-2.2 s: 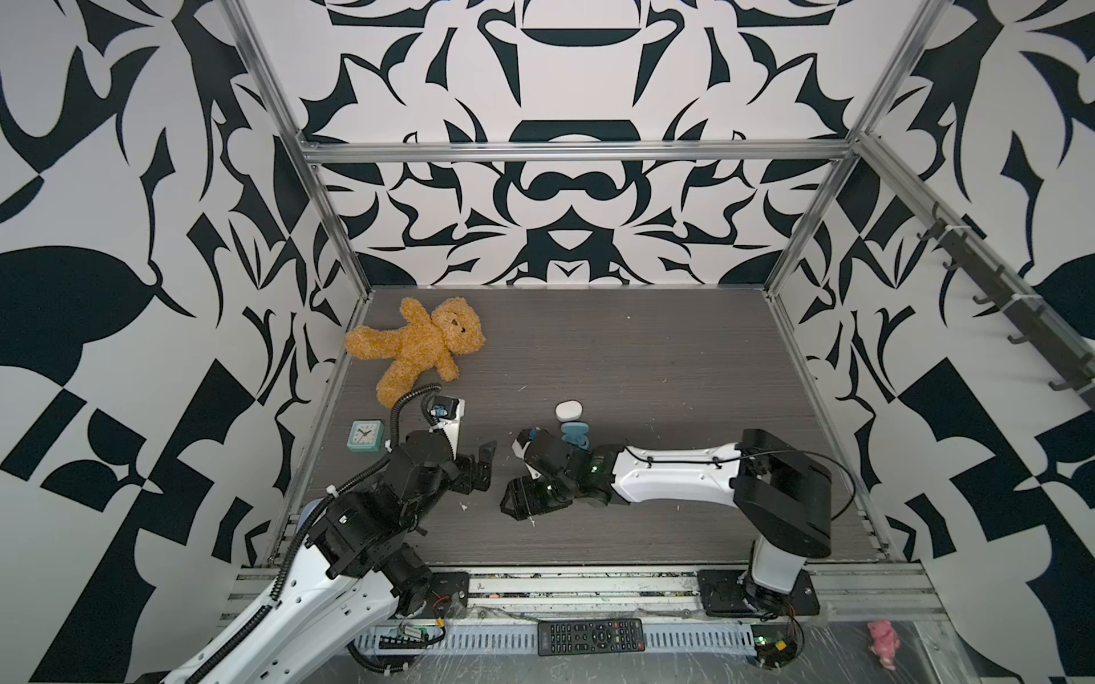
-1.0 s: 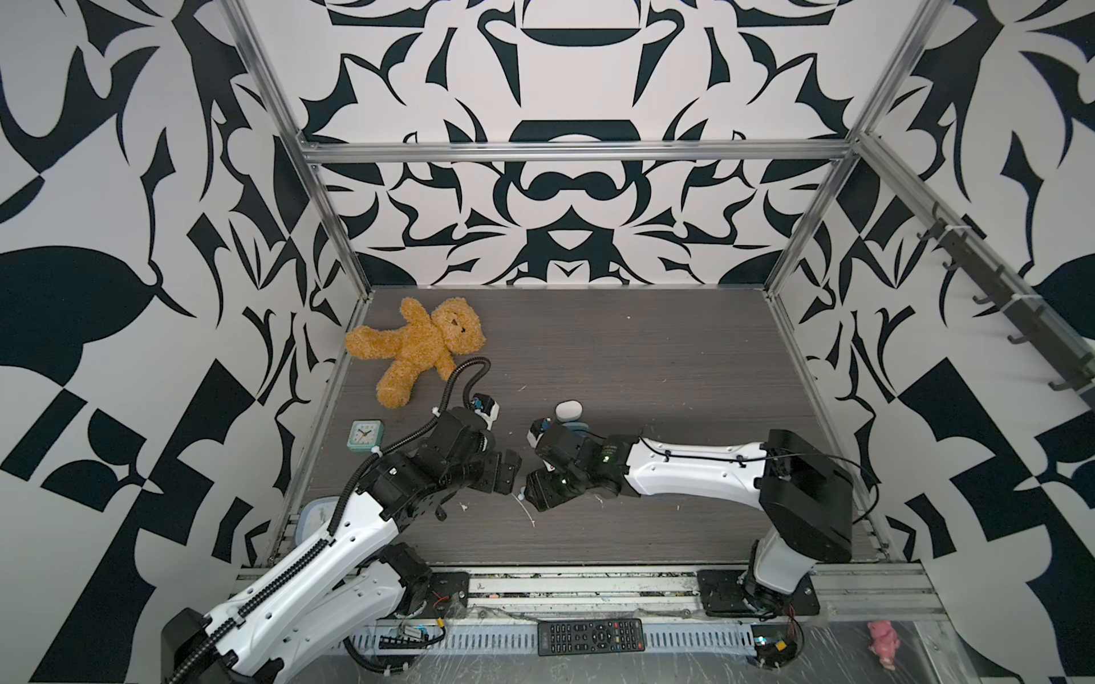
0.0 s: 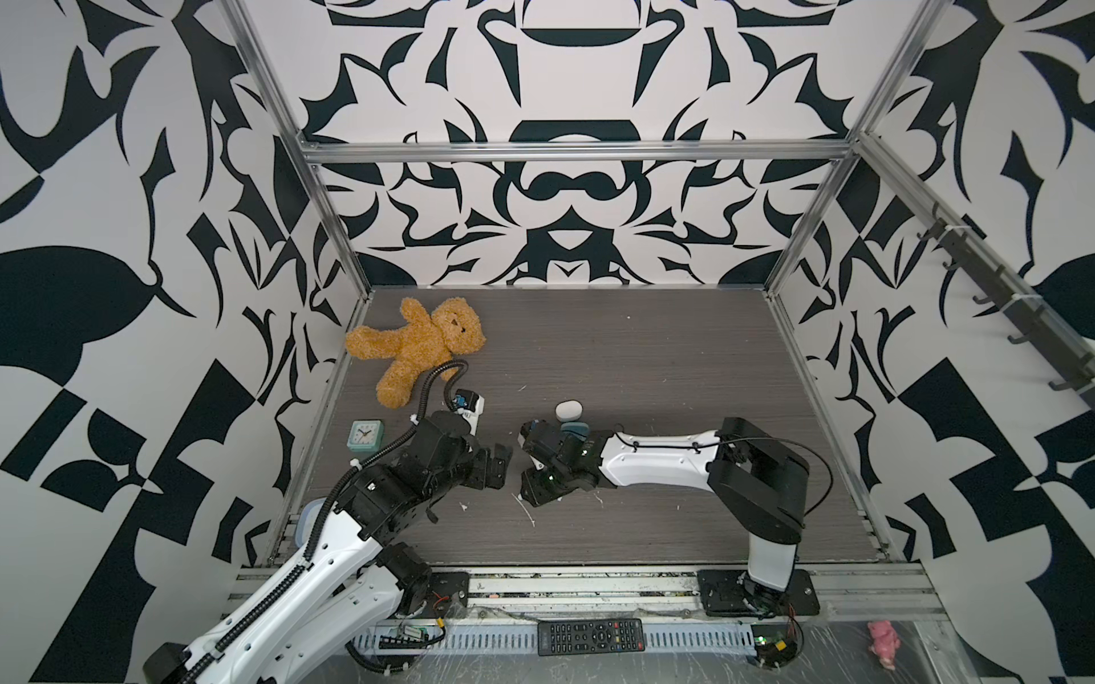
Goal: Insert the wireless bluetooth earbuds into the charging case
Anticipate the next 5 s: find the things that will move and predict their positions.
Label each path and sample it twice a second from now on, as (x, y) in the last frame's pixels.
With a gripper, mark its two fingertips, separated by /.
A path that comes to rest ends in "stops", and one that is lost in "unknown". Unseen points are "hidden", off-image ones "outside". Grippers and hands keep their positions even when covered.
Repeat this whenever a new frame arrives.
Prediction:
robot's right gripper: (522, 495)/(539, 489) (519, 494)/(532, 488) (520, 494)/(533, 489) (522, 495)/(532, 491) (521, 494)/(528, 490) (519, 493)/(527, 490) (518, 494)/(527, 490) (513, 492)/(521, 489) (510, 491)/(517, 488) (513, 484)/(518, 482) (539, 463)/(544, 462)

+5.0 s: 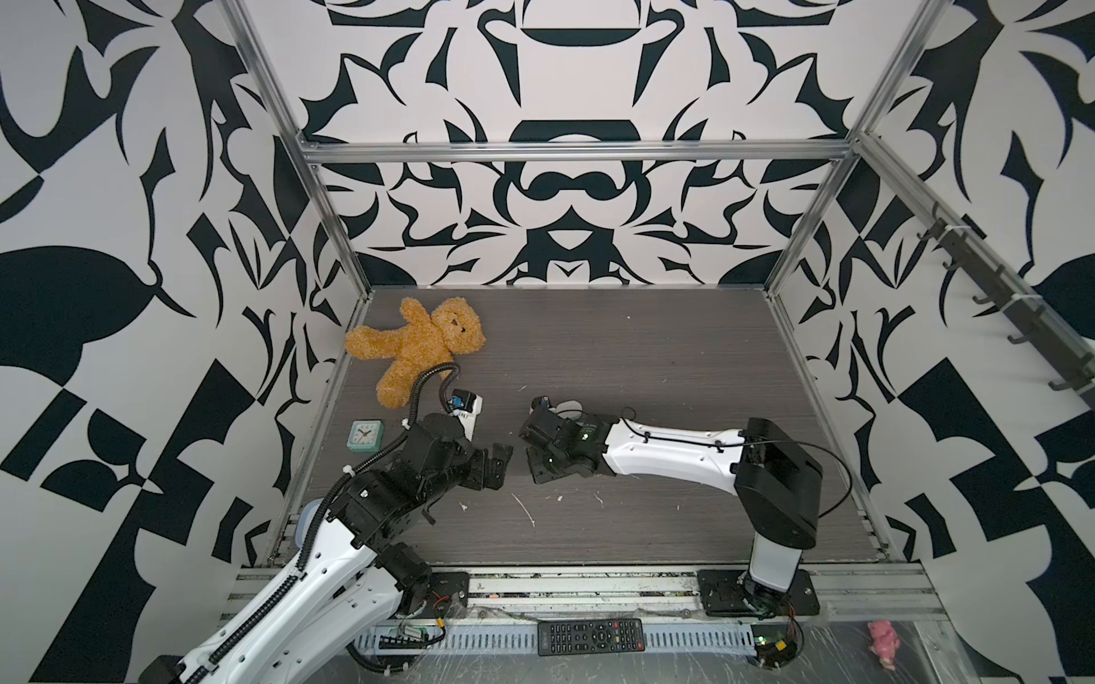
robot's right gripper: (539, 463)/(544, 462) (565, 441)/(571, 441) stops

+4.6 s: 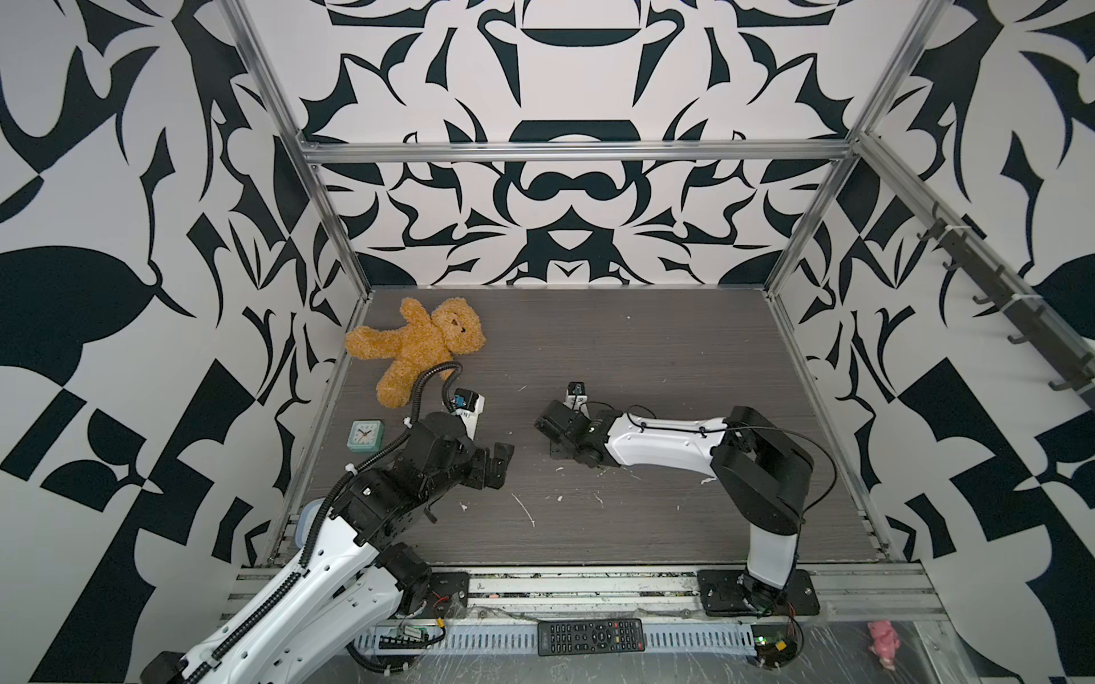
robot's left gripper: (466, 437)/(512, 449) (466, 437)/(512, 449) (466, 437)/(512, 450) (466, 437)/(512, 450) (466, 438)/(512, 450) (469, 439)/(514, 451) (485, 450)/(527, 464) (494, 459)/(535, 473) stops
robot's right gripper: (566, 438)/(572, 438) (566, 438)/(572, 439) (566, 439)/(574, 439) (565, 438)/(574, 439) (562, 434)/(574, 434) (567, 413)/(598, 414) (572, 402)/(609, 401) (556, 418)/(587, 418) (549, 420)/(580, 422) stops

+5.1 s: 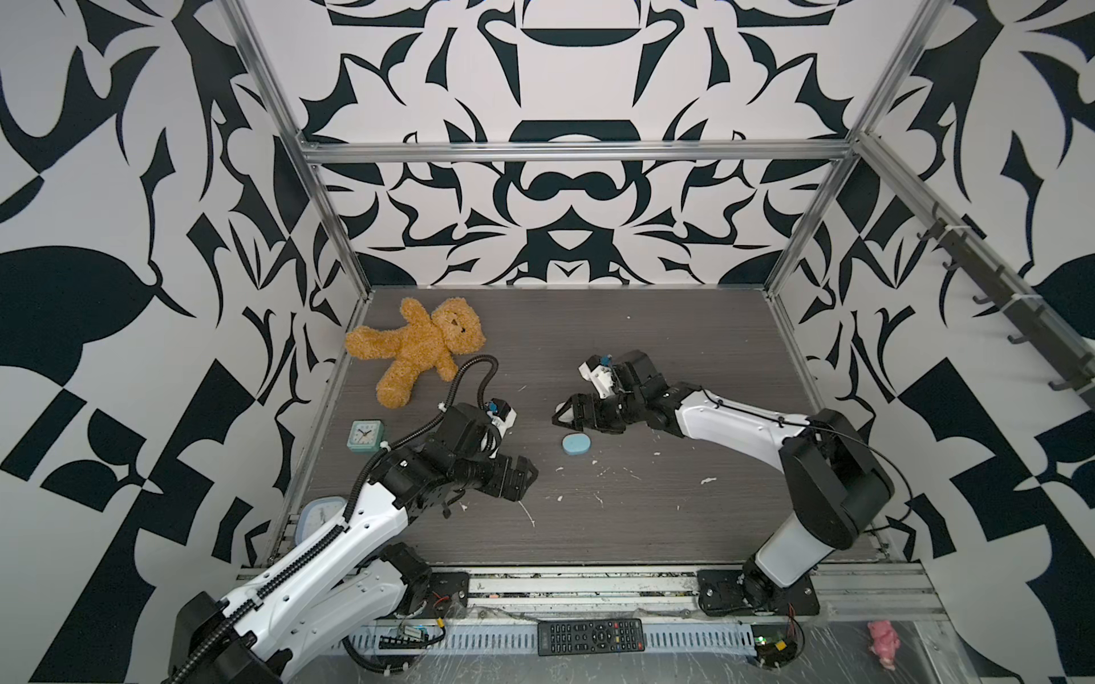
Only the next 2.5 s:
robot's left gripper: (496, 460)/(536, 475) (477, 445)/(521, 457) (442, 399)/(491, 404) (413, 389)/(460, 384) stops
robot's right gripper: (553, 421)/(581, 424) (597, 393)/(634, 388) (672, 389)/(721, 389) (706, 382)/(754, 388) (710, 390)/(756, 398) (702, 392)/(747, 397)

